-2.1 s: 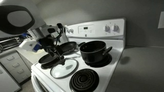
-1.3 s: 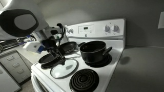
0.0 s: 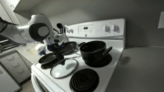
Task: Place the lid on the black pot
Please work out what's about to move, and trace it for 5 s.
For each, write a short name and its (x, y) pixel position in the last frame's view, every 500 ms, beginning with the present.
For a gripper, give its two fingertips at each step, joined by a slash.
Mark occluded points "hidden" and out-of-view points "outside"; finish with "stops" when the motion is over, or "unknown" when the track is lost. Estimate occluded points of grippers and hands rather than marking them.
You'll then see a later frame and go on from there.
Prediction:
glass lid with black handle: (64, 68) (64, 68) (64, 68) (64, 68) (64, 68) (64, 68) (63, 68) (62, 68) (60, 66) (57, 60) (60, 55)
gripper: (63, 62)/(58, 58) (64, 64)/(59, 61) (66, 62)/(60, 59) (67, 64)/(61, 60) (69, 65)/(63, 61) (68, 65)/(62, 61) (65, 63)/(62, 62) (64, 64)/(61, 63) (63, 62)/(60, 61) (60, 55)/(57, 55) (62, 49)/(58, 49)

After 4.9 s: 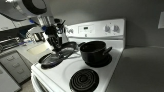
glass lid with black handle: (58, 56) (67, 51) (79, 45) (83, 47) (87, 48) (93, 45) (94, 42) (93, 42) (93, 43) (93, 45) (92, 46)
gripper: (60, 51)/(57, 50) (69, 45)/(65, 46) (81, 39)/(77, 40) (82, 39)/(77, 39) (88, 43)/(83, 43) (94, 40)/(89, 40) (96, 37)/(92, 38) (94, 37)/(90, 37) (94, 39)/(90, 39) (95, 41)/(91, 41) (93, 42)/(89, 42)

